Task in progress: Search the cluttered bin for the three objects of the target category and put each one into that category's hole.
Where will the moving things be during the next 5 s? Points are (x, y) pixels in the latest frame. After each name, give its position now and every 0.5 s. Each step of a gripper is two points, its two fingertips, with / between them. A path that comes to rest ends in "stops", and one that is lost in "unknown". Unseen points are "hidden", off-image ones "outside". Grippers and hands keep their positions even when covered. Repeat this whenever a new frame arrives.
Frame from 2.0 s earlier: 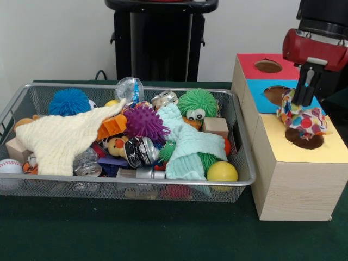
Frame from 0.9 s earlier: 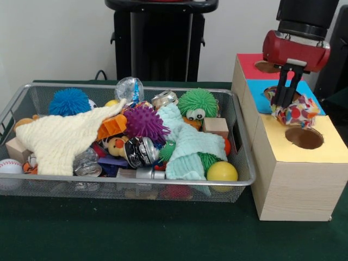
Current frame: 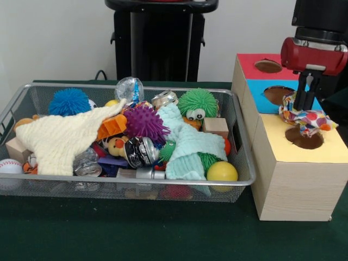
colorful polka-dot wrapper: (307, 116) (308, 117) (309, 125) (311, 134) (309, 138) (306, 139) (306, 139) (305, 139) (305, 139) stops
gripper: (301, 108)/(301, 108) (306, 111)/(306, 111) (314, 124)/(314, 124) (319, 136)/(319, 136) (315, 144)/(315, 144) (308, 147)/(308, 147) (308, 148)/(308, 148) (308, 148)/(305, 148) (309, 148)/(305, 148) (307, 148)/(302, 147) (306, 148)/(298, 147)

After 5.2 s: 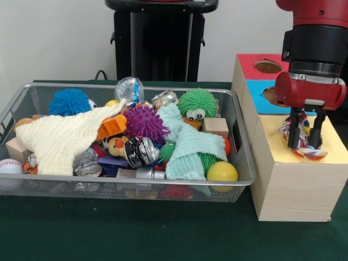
colorful polka-dot wrapper: (302, 138) (302, 137) (300, 136) (297, 135) (295, 133) (300, 128) (304, 127) stops
gripper: (306, 148)/(296, 147) (300, 147)/(300, 147) (301, 147)/(297, 147) (300, 147)/(280, 145) (299, 145)/(278, 143) (292, 126)/(272, 124) (296, 108)/(275, 106) (308, 105)/(285, 103) (319, 95)/(296, 94) (315, 81)/(310, 80) (310, 85)/(310, 85)

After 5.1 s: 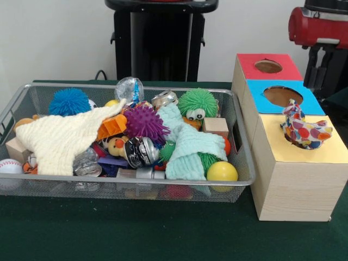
colorful polka-dot wrapper: (305, 128) (305, 128) (305, 128) (305, 129) (304, 132) (302, 135) (302, 137) hidden hidden hidden hidden
gripper: (310, 86)/(310, 86) (310, 100)/(310, 100) (303, 109)/(303, 109) (298, 114)/(298, 114) (300, 126)/(300, 126) (296, 133)/(296, 133) (293, 141)/(293, 141) (289, 157)/(289, 157) (294, 167)/(294, 167) (292, 141)/(292, 141) (302, 77)/(302, 77)

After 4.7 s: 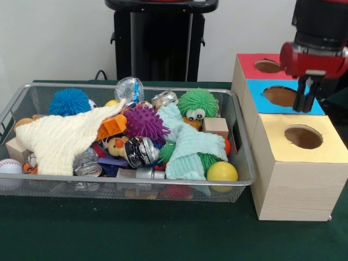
crushed black can: (140, 152) (140, 152) (140, 152) (140, 152) (140, 152) (140, 152) (140, 152) (140, 152) (140, 152) (134, 154) (129, 155)
gripper: (299, 114)/(299, 114) (303, 61)/(303, 61) (257, 78)/(257, 78) (162, 102)/(162, 102) (120, 107)/(120, 107) (138, 112)/(138, 112) (131, 119)/(131, 119) (98, 118)/(98, 118) (103, 124)/(103, 124) (140, 140)/(140, 140) (71, 140)/(71, 140)

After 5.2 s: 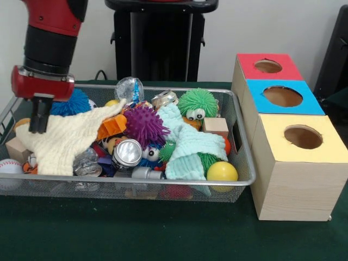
cream cloth: (64, 136) (64, 136) (64, 137) (65, 140) (65, 142) (68, 139) (86, 127) (111, 129) (113, 135) stops
blue puffer ball with eyes: (71, 104) (71, 104) (71, 104) hidden (67, 105) (65, 105) stops
orange building block: (106, 129) (106, 129) (106, 129) (104, 131) (101, 137) (102, 134) (105, 124) hidden hidden hidden hidden
gripper: (40, 135)/(40, 135) (46, 134)/(24, 134) (63, 139)/(40, 140) (82, 156)/(62, 159) (76, 176)/(76, 176) (82, 158)/(82, 158) (130, 103)/(130, 103) (167, 76)/(167, 76) (192, 59)/(192, 59) (200, 60)/(181, 65) (164, 75)/(146, 76)

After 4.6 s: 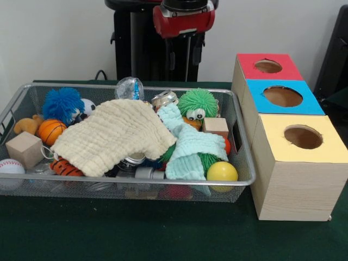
cream cloth: (113, 135) (113, 135) (113, 135) (113, 135) (107, 136) (99, 138) (100, 139) (118, 133) (147, 121) (164, 114) (139, 128)
crushed black can: (130, 154) (130, 154) (130, 154) (130, 154) (128, 155) (123, 158) stops
blue puffer ball with eyes: (64, 105) (64, 105) (64, 105) (64, 105) (62, 105) (56, 102) (52, 100) stops
purple spiky ball: hidden hidden hidden hidden (142, 120) (140, 123) (140, 126) hidden hidden hidden (152, 125)
mint green cloth: (190, 145) (190, 145) (190, 145) (190, 145) (190, 145) (190, 145) (190, 145) (192, 145) (196, 146) (199, 147) (196, 146)
gripper: (191, 65)/(173, 69) (159, 76)/(142, 77) (129, 85)/(113, 84) (122, 117)/(107, 117) (114, 135)/(97, 137) (109, 145)/(92, 148) (104, 157)/(104, 157) (127, 136)/(127, 136) (175, 110)/(175, 110) (179, 108)/(179, 108) (123, 122)/(123, 122)

